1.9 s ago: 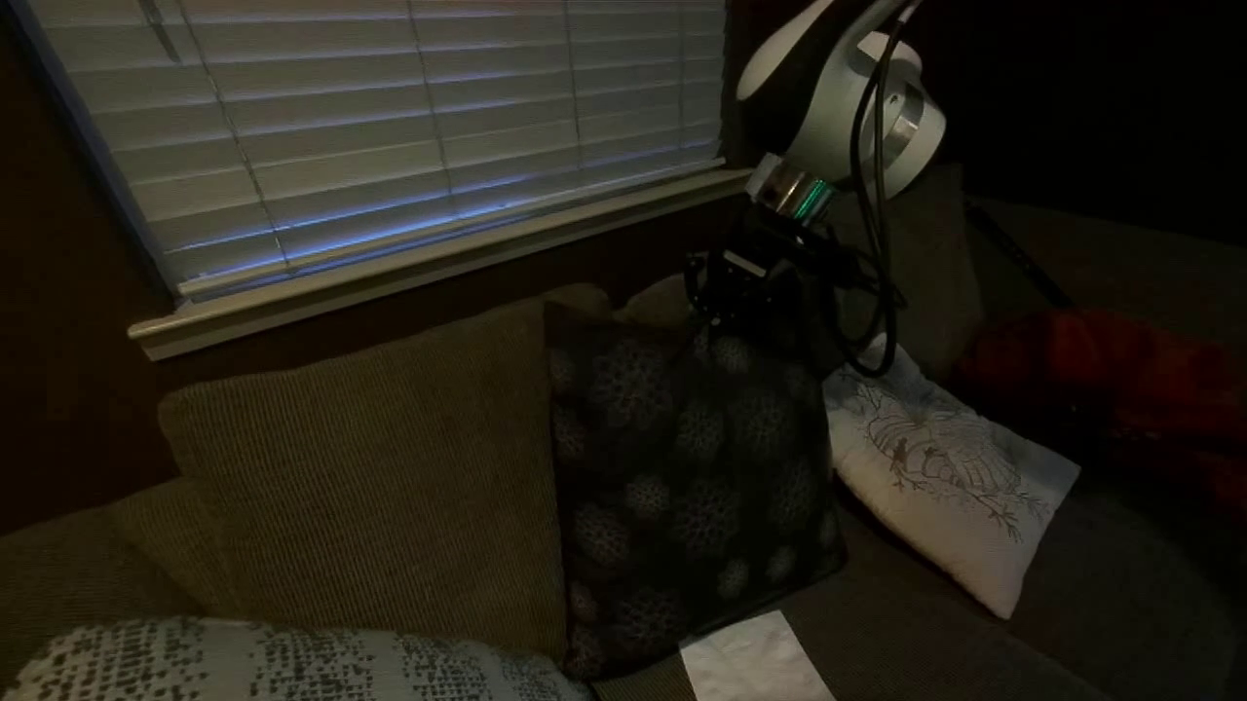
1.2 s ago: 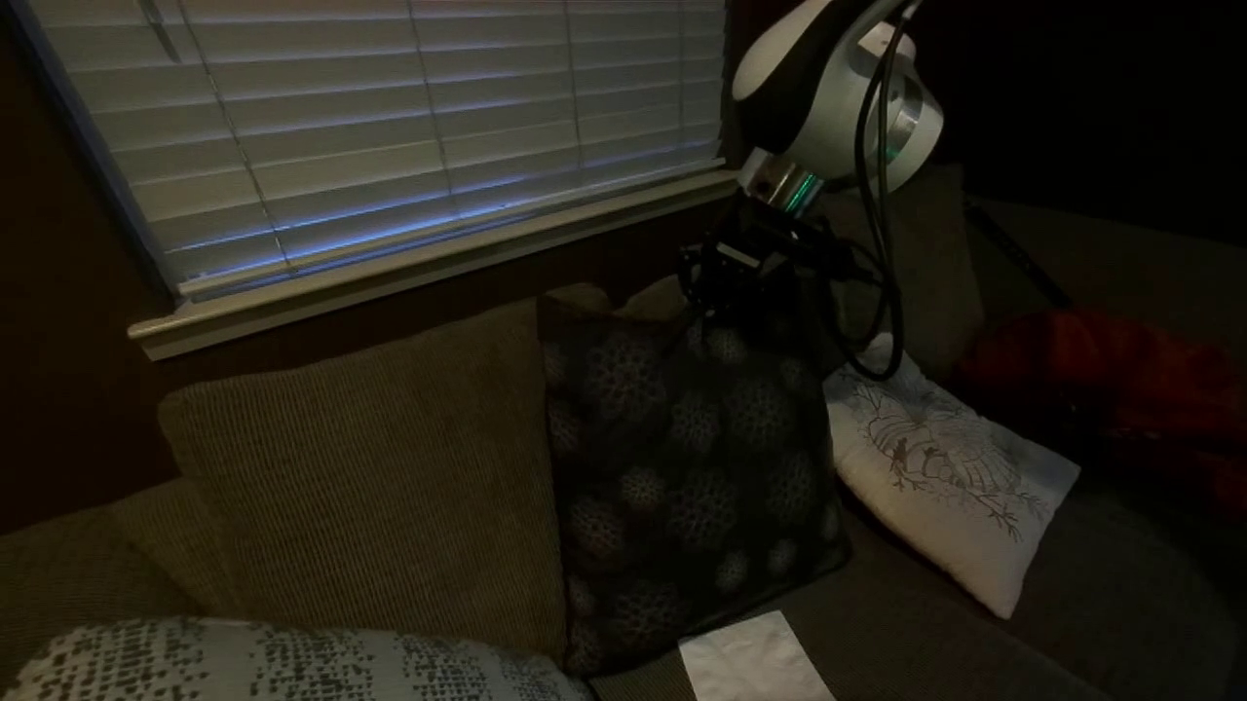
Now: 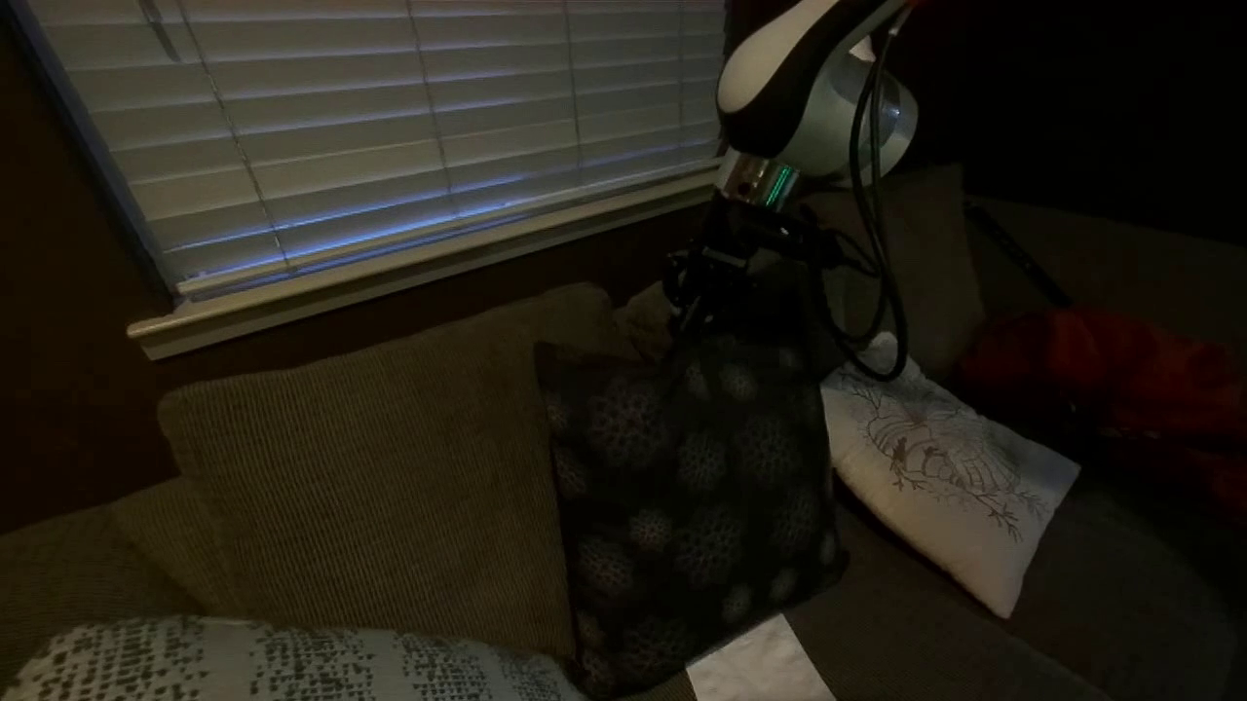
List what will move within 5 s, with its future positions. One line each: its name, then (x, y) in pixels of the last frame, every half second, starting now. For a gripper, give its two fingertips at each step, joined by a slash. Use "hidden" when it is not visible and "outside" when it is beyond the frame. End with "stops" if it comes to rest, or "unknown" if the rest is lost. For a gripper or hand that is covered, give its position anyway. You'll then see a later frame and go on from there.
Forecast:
gripper: (690, 335)/(675, 332) (691, 306)/(647, 295) (731, 288)/(677, 275) (818, 294)/(760, 280) (893, 317)/(832, 303) (893, 326)/(834, 312) (910, 326)/(849, 316) (943, 359)/(882, 359) (940, 380)/(883, 384) (928, 391)/(874, 395) (930, 381)/(877, 387)

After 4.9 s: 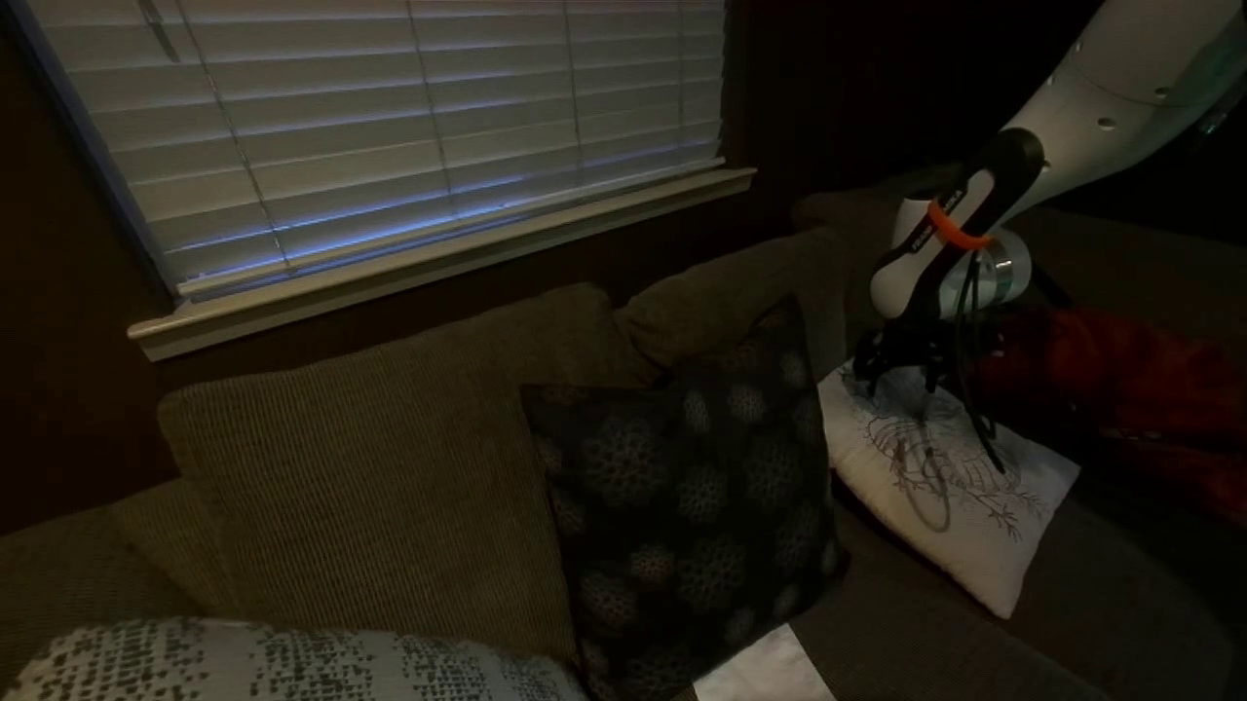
white embroidered pillow: (941, 467) (941, 467) (941, 469) (942, 469) (944, 468) (946, 467) (949, 466) (951, 460) (939, 448) (919, 430) (905, 425)
gripper: (929, 388)/(874, 392) (919, 386)/(868, 393) (889, 400)/(847, 401) (865, 405)/(849, 404) (861, 405)/(857, 405) (883, 397)/(879, 397) (897, 391)/(893, 391) (909, 377)/(904, 378) (912, 354)/(907, 354) (908, 326)/(903, 327) (905, 316)/(900, 317)

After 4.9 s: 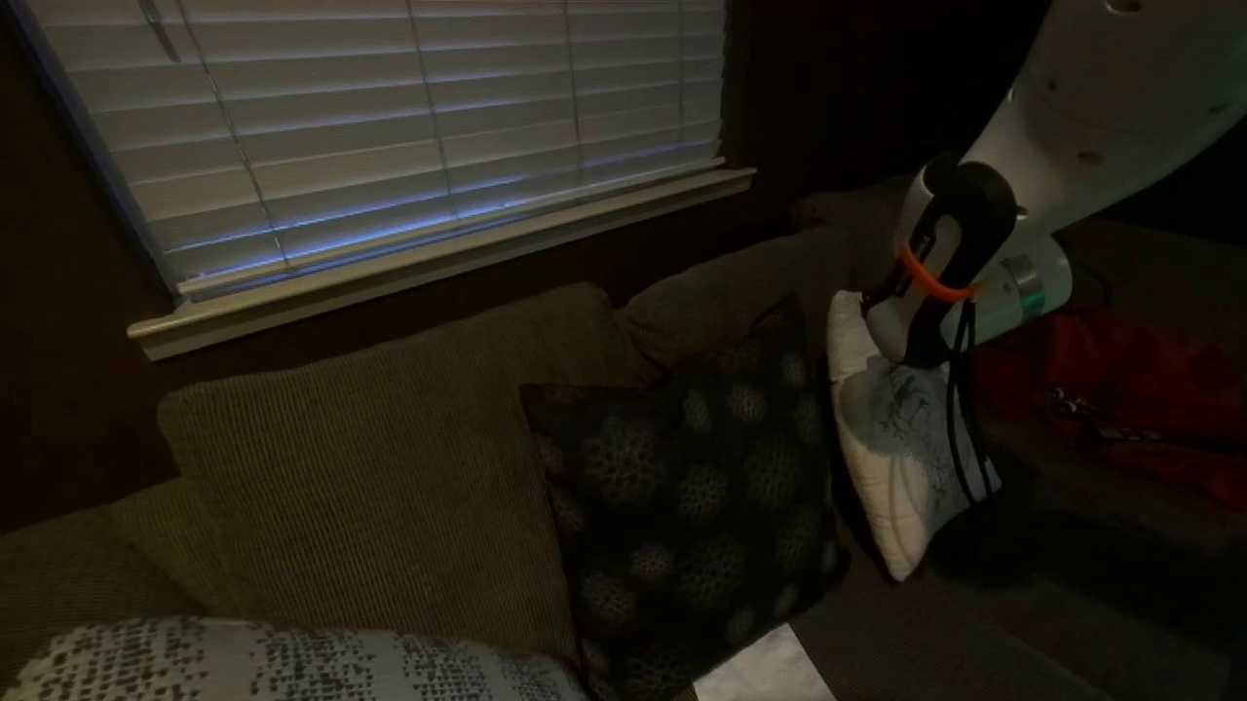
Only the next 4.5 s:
gripper: (903, 318)/(898, 319) (903, 316)/(898, 316) (874, 322)/(869, 323) (865, 315)/(840, 323) (899, 303)/(844, 320) (946, 285)/(884, 303) (938, 280)/(876, 295) (923, 297)/(863, 304) (930, 309)/(868, 313) (923, 329)/(862, 335)

